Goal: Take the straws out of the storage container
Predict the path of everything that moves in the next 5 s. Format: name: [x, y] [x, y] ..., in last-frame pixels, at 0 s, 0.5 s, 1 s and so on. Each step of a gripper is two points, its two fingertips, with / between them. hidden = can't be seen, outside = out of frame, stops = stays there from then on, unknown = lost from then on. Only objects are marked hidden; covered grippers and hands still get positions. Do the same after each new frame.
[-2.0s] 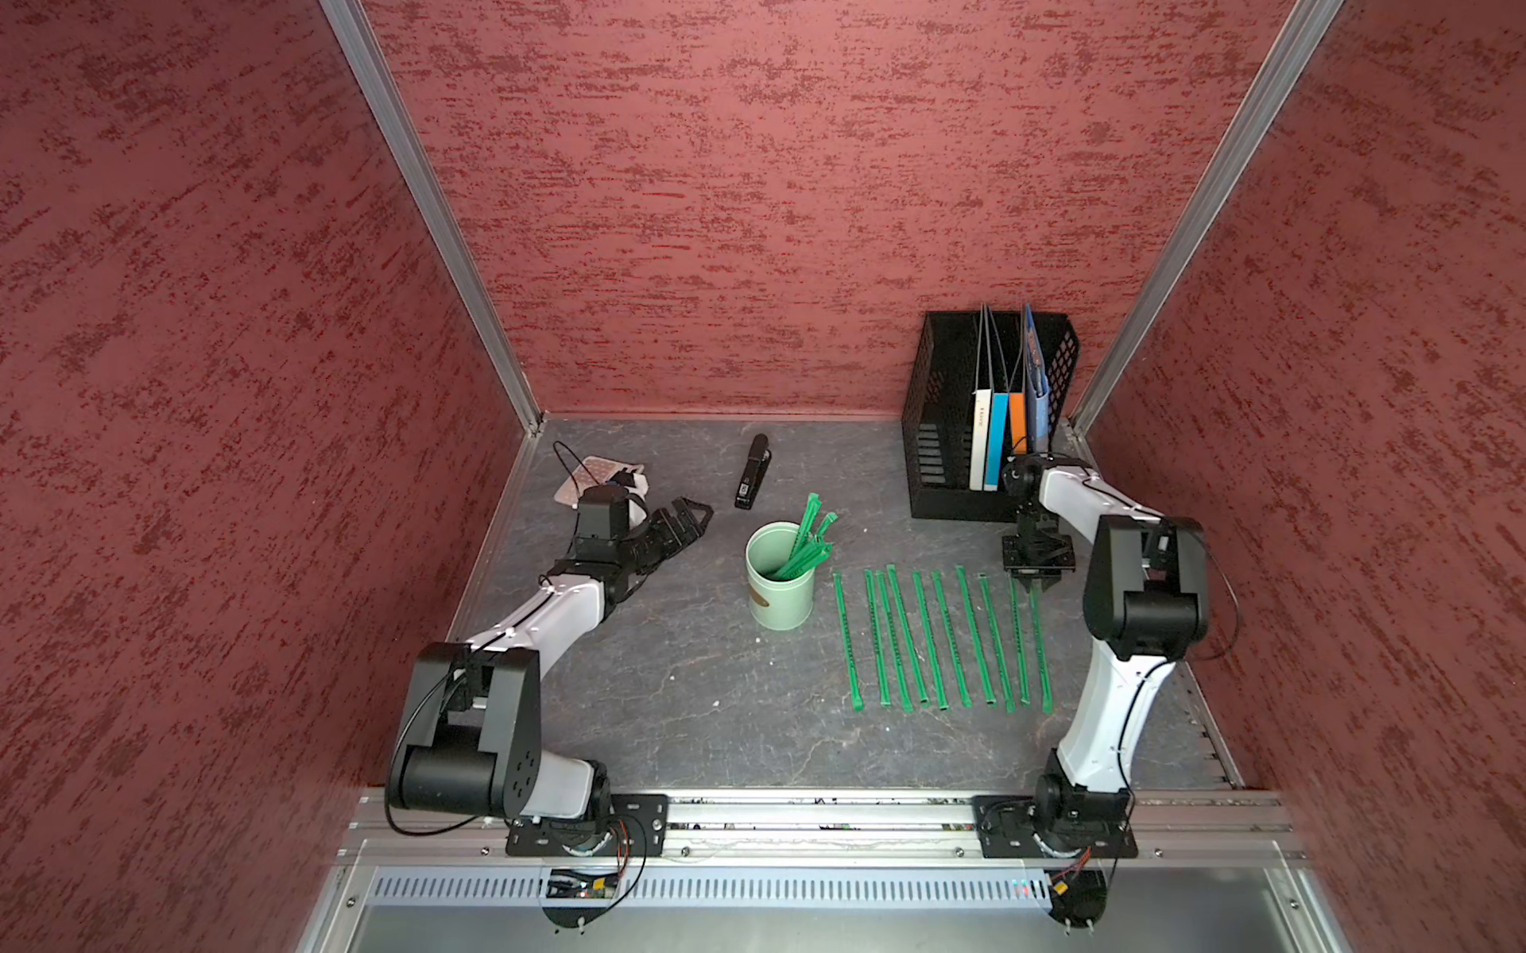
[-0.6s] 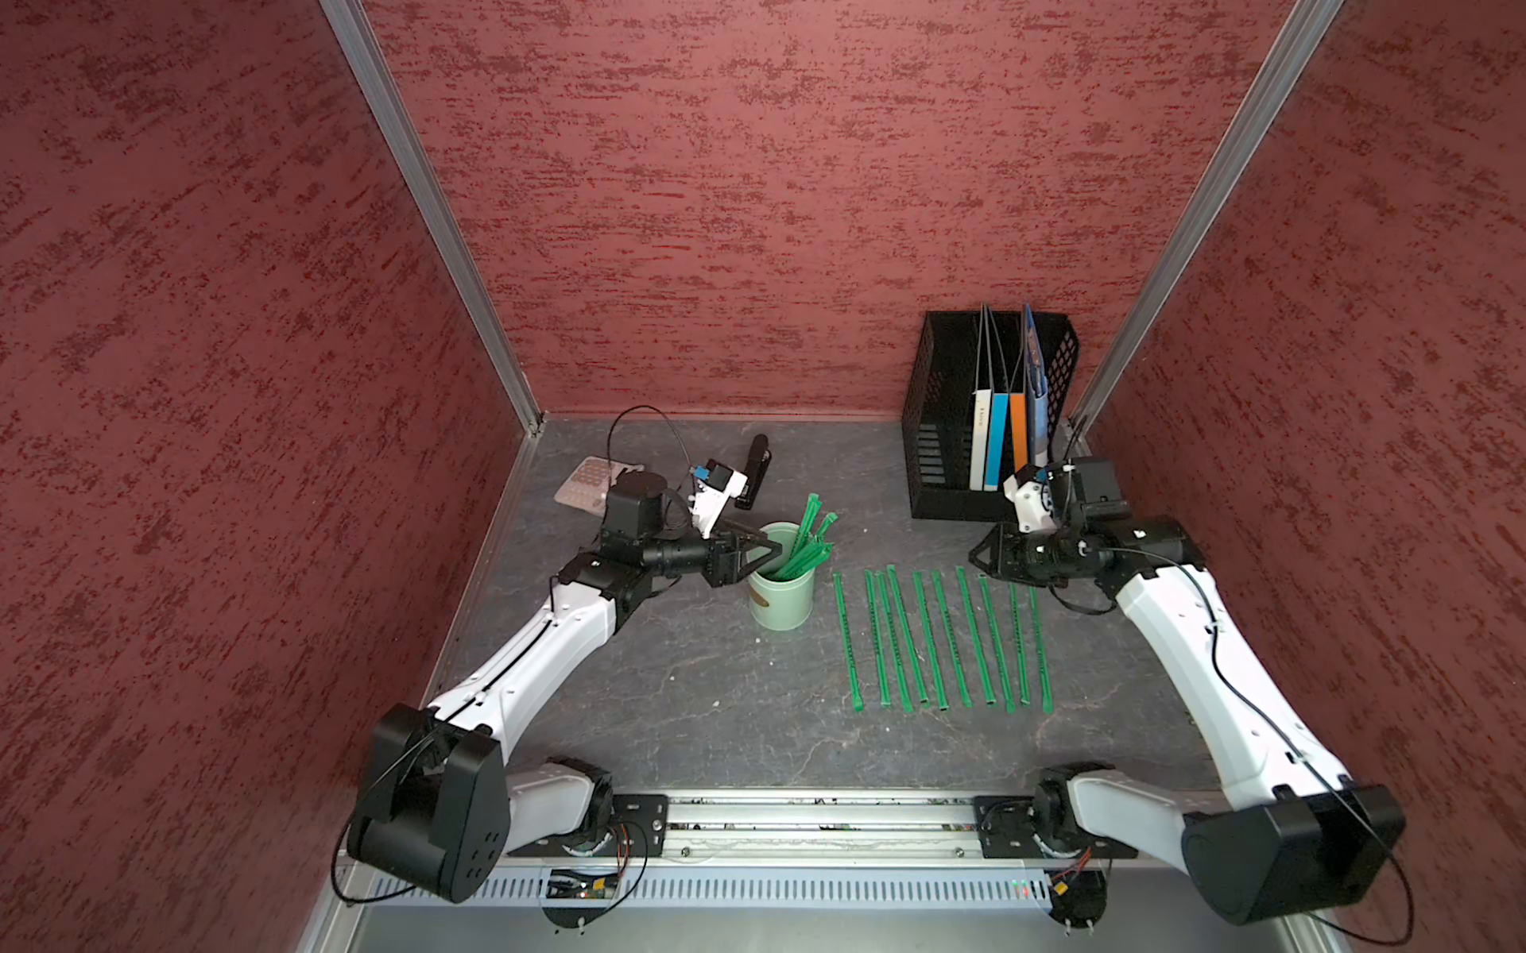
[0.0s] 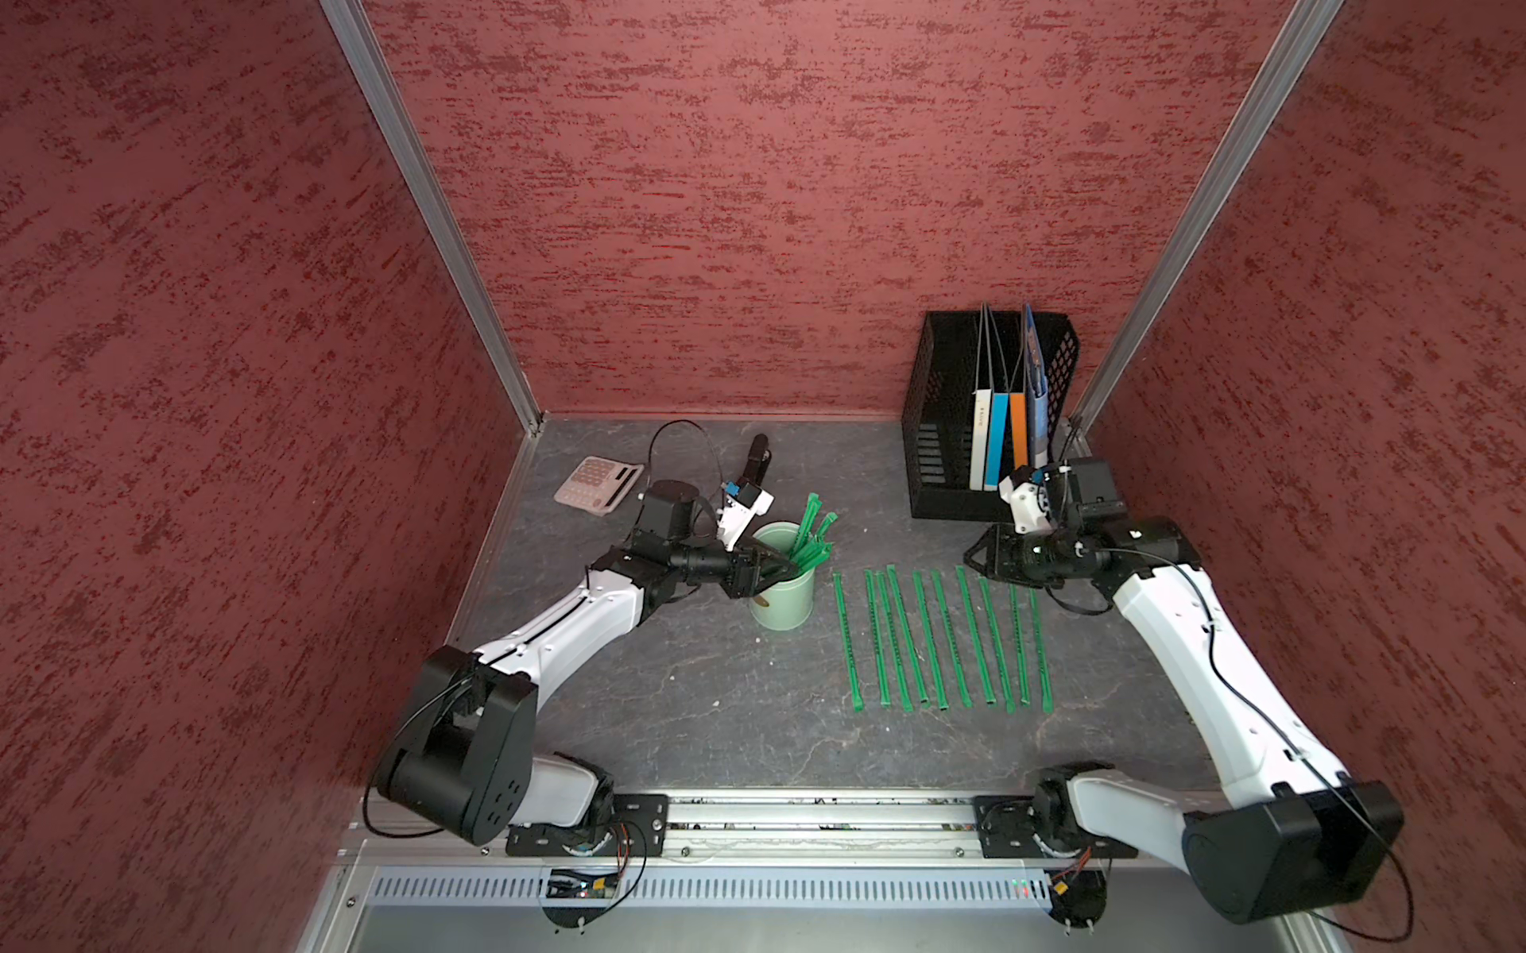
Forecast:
left gripper: [794, 572]/[792, 555] [804, 565]/[801, 550] [809, 563]/[805, 550] [811, 562]/[806, 550] [811, 562]/[806, 550] [813, 560]/[808, 547] [812, 553]/[807, 539] [802, 542]/[797, 530] [792, 531]/[787, 519] stops

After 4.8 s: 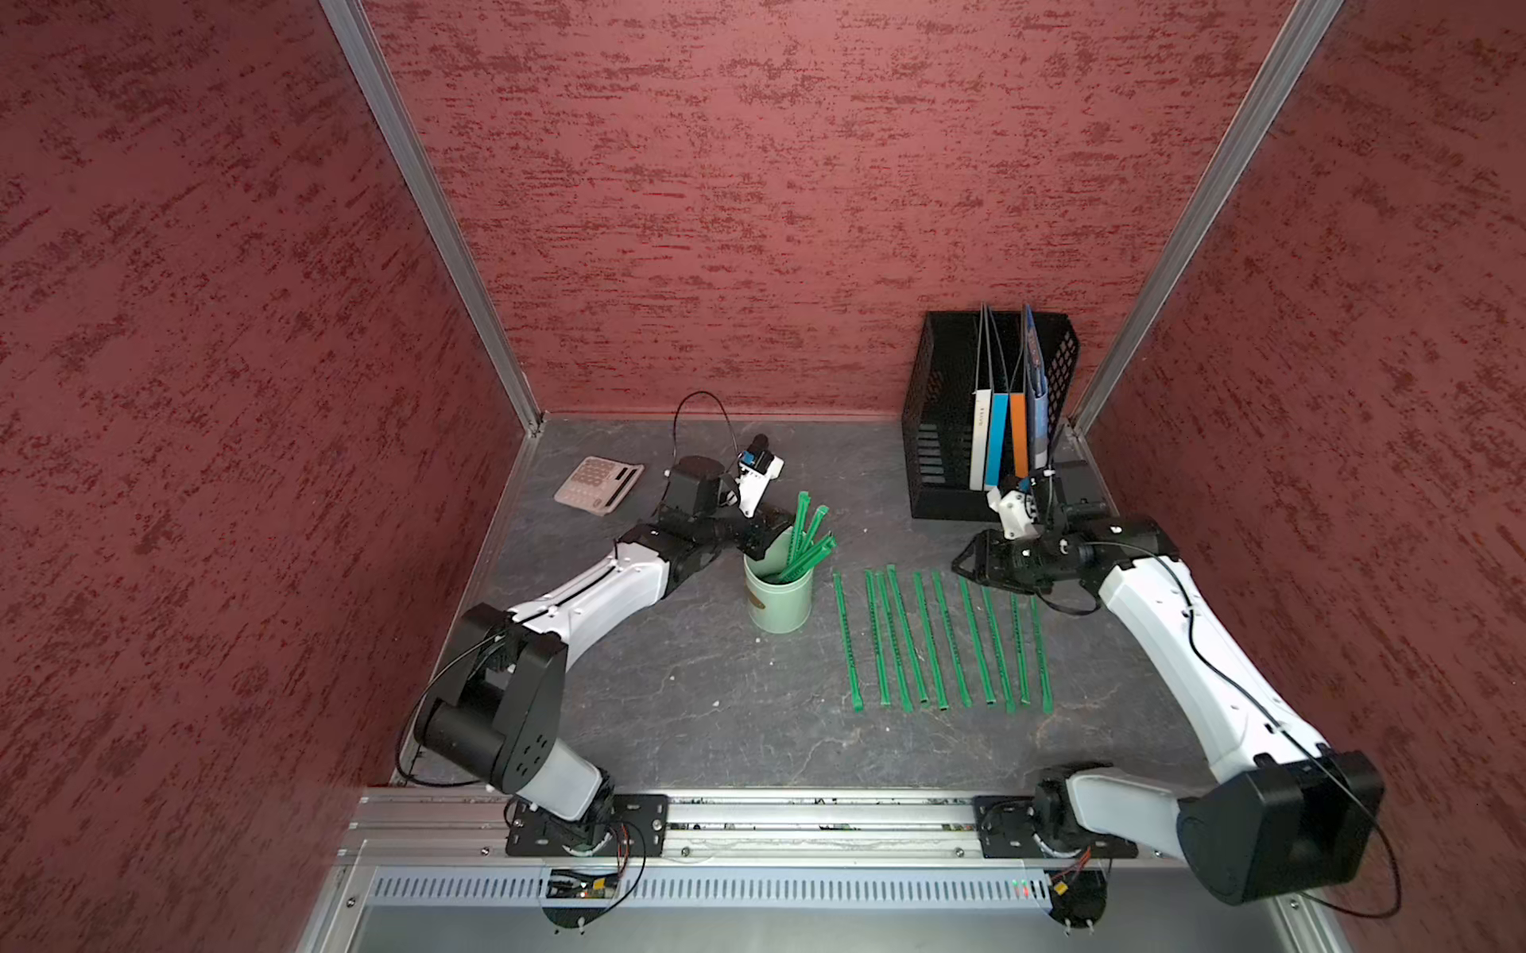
green wrapped straw: [794, 550] [794, 550] [795, 553] [796, 555] [796, 557] [793, 555] [791, 554] [782, 542] [746, 484] [701, 529] [709, 618]
left gripper: [794, 524]/[789, 512] [792, 517]/[787, 505] [802, 529]/[797, 517] [812, 541]/[807, 529] [819, 548]/[814, 537] [813, 538]/[808, 527] [807, 528]/[802, 518] [793, 511]/[788, 502] [756, 457]/[749, 448] [710, 483]/[705, 474] [714, 557]/[708, 553]

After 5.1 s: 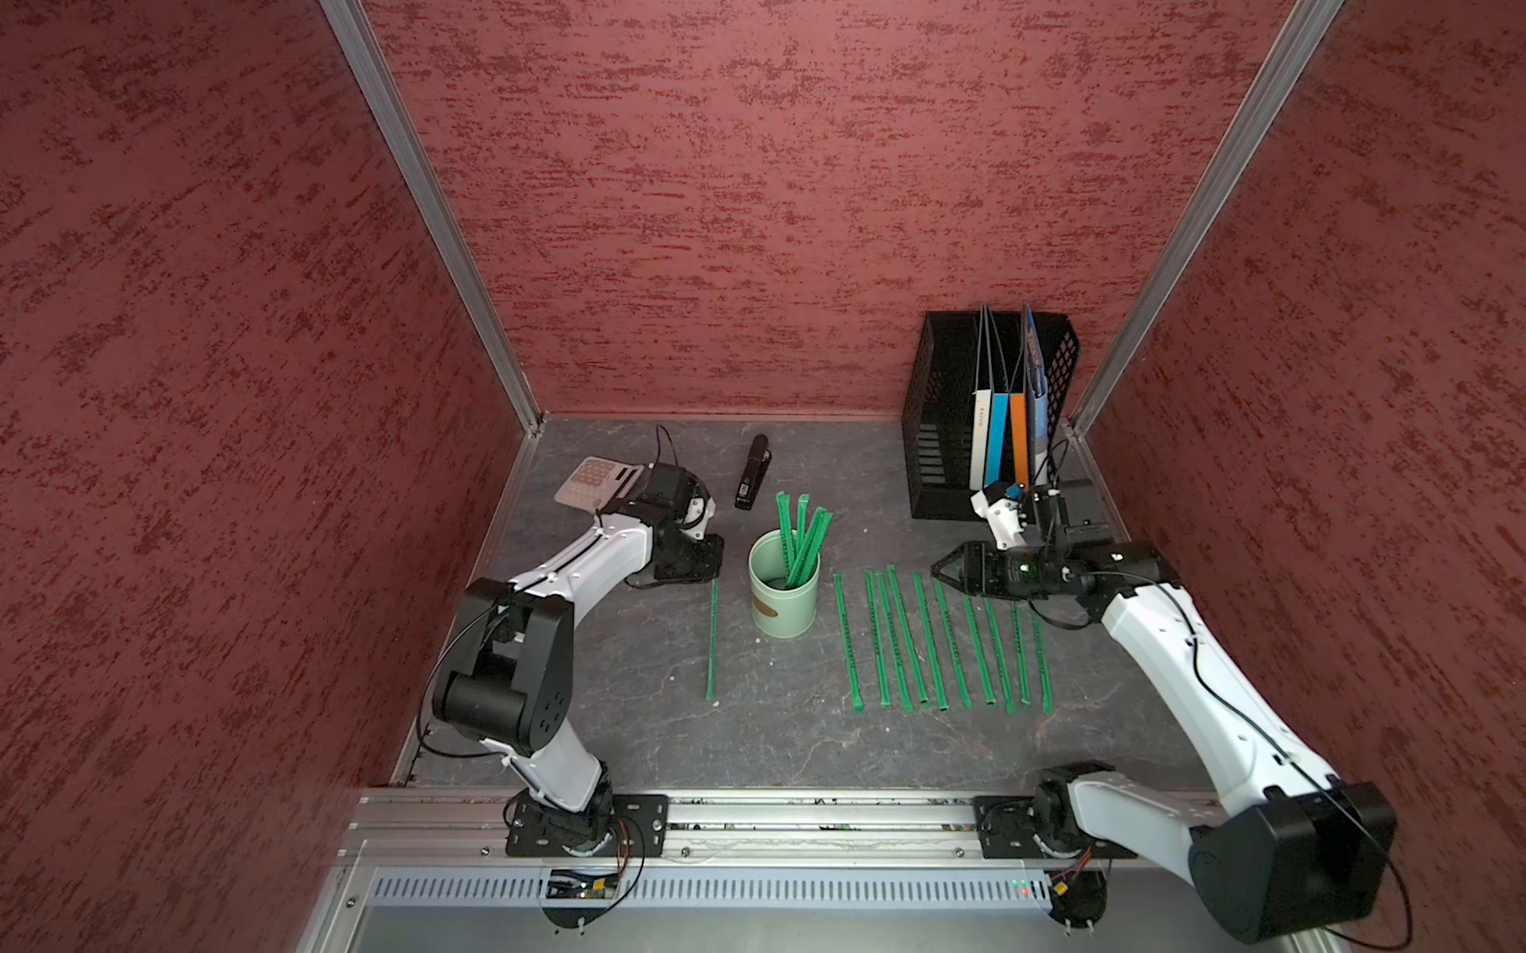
green wrapped straw: [713, 639] [722, 643] [722, 648] [723, 650] [728, 647] [736, 643] [745, 639] stops
green wrapped straw: [804, 560] [804, 560] [804, 560] [804, 560] [804, 560] [804, 560] [804, 560] [804, 560] [804, 560] [802, 541] [799, 522]
left gripper: [718, 574]/[711, 572] [727, 588]/[720, 584] [729, 592]/[722, 586] [734, 593]/[727, 585] [738, 590]/[731, 581] [740, 582]/[737, 571] [737, 579]/[735, 567] [730, 573]/[727, 561] [722, 565]/[720, 553] [718, 556]/[715, 544] [711, 546]/[708, 534]
right gripper: [930, 565]/[937, 577] [932, 565]/[939, 577] [932, 565]/[939, 577] [930, 566]/[937, 577] [909, 567]/[916, 579] [859, 565]/[866, 579] [824, 548]/[831, 562] [815, 537]/[822, 550] [813, 536]/[820, 546] [814, 514]/[821, 523] [815, 491]/[823, 500]

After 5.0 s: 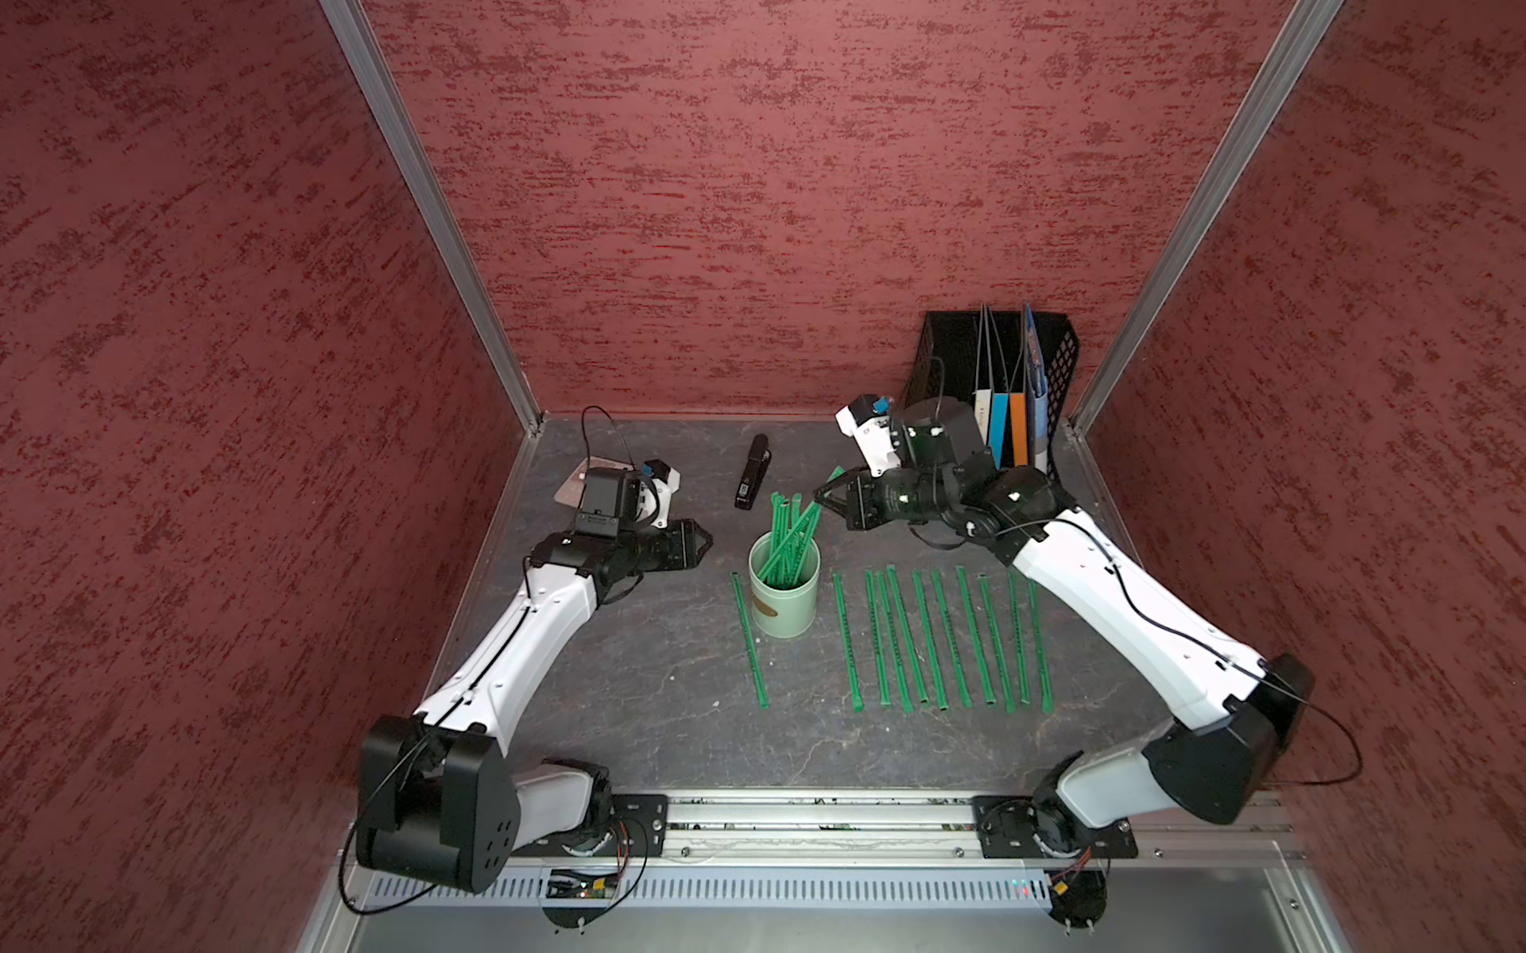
green wrapped straw: [799, 522] [771, 533] [710, 625] [704, 634] [699, 643] stops
left gripper: [711, 546]/[708, 534] [681, 518]/[681, 503] [665, 529]/[668, 508] [666, 532]/[669, 511] [667, 536]/[669, 514] [666, 538]/[668, 516] [657, 533]/[660, 512] [683, 522]/[687, 503] [765, 533]/[762, 517] [774, 554]/[776, 540] [757, 554]/[764, 543]
right gripper: [815, 491]/[823, 500] [784, 492]/[791, 501] [705, 570]/[713, 577] [697, 577]/[706, 583] [689, 583]/[699, 589] [681, 586]/[693, 590] [681, 569]/[696, 574] [744, 526]/[760, 535] [812, 547]/[824, 559] [847, 536]/[856, 550] [850, 535]/[857, 549]

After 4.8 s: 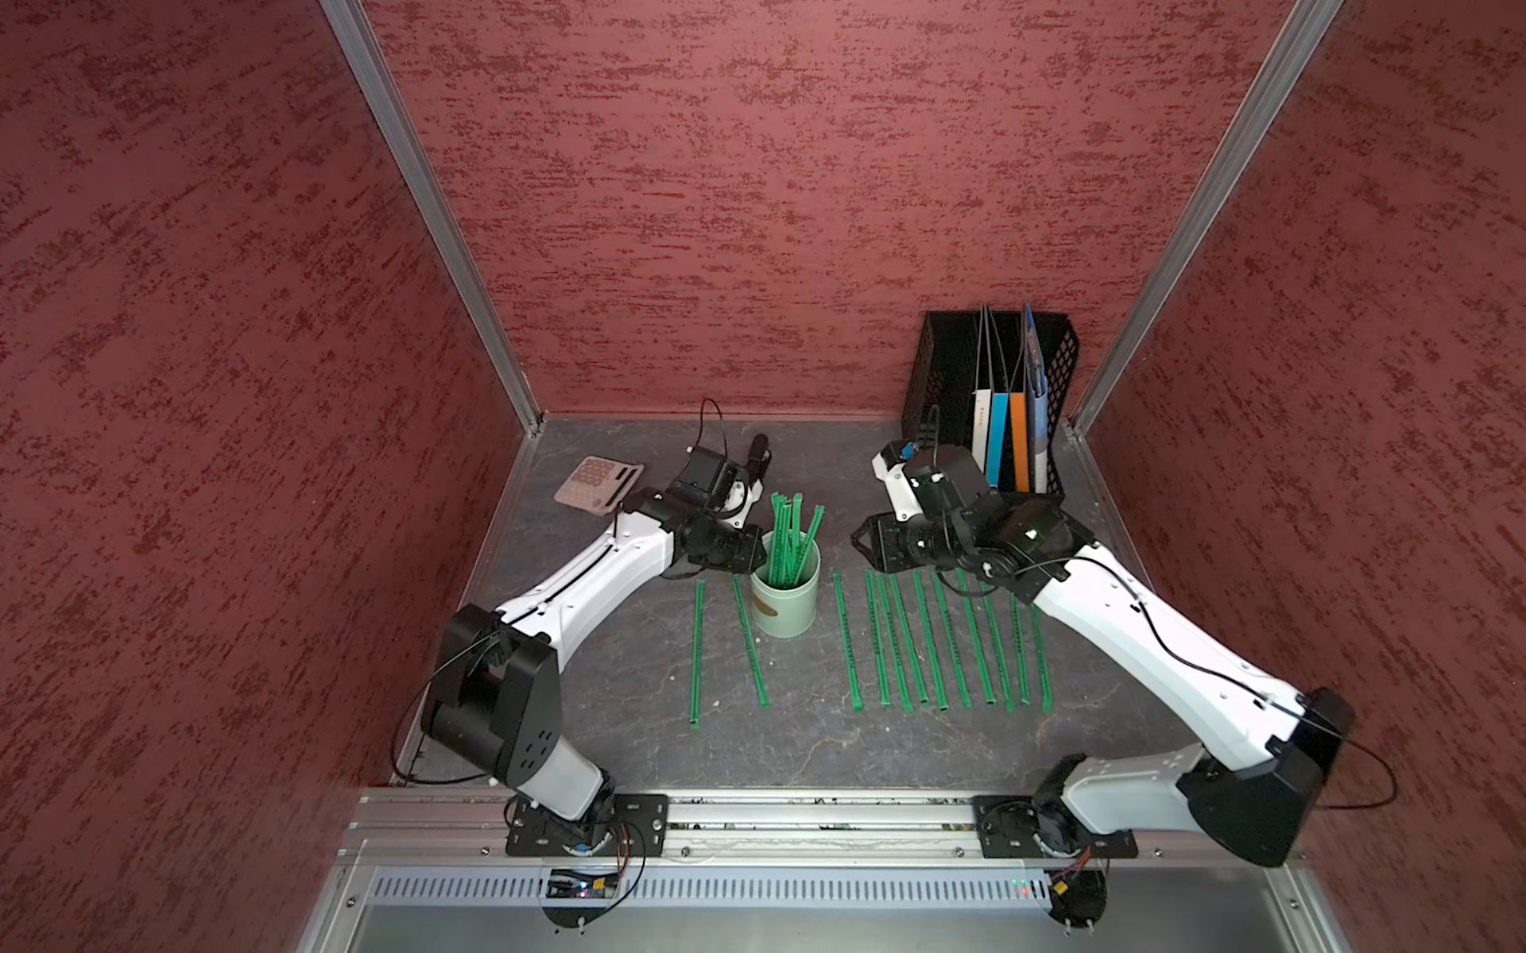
pale green cup: [782, 584] [778, 563] [752, 538] [667, 557] [641, 582] stops
green wrapped straw: [799, 558] [780, 534] [743, 508] [666, 528] [648, 553] [651, 555] [651, 555] [651, 555] [651, 555] [650, 555] [660, 540]
green wrapped straw: [789, 550] [775, 529] [741, 506] [663, 526] [641, 549] stops
green wrapped straw: [780, 550] [768, 531] [736, 508] [656, 528] [632, 553] stops
left gripper: [763, 562]/[770, 550] [747, 542]/[756, 532] [714, 523]/[724, 513] [639, 545]/[653, 537] [616, 569]/[630, 562] [614, 568]/[629, 559] [616, 555]/[625, 539] stops
right gripper: [851, 536]/[858, 550] [847, 533]/[854, 548] [835, 526]/[842, 540] [791, 513]/[800, 527] [758, 512]/[767, 525] [708, 511]/[717, 523] [666, 528]/[677, 540] [651, 538]/[663, 550] [645, 531]/[657, 543] [641, 523]/[652, 534] [655, 502]/[664, 512]

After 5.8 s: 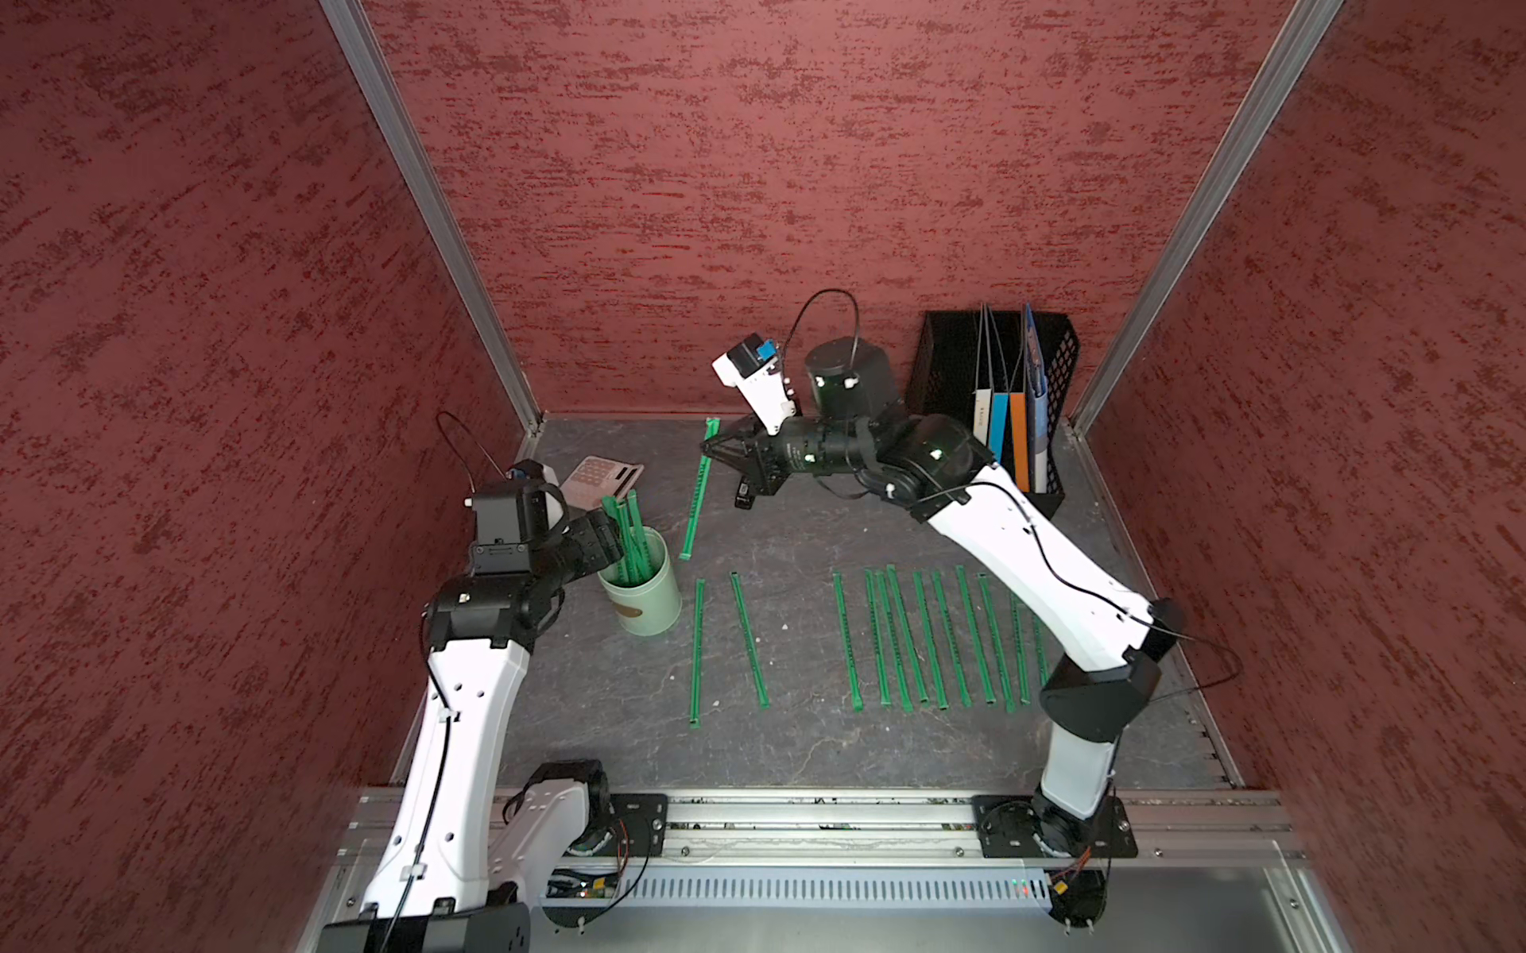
green wrapped straw: [699, 488] [759, 563] [820, 639] stops
right gripper: [703, 443]/[711, 453] [753, 509]/[762, 513] [804, 574]/[813, 574] [809, 588]/[819, 588] [813, 586]/[825, 586] [800, 577]/[817, 578] [687, 514]/[699, 526] [654, 512]/[666, 523] [633, 512]/[644, 523] stops

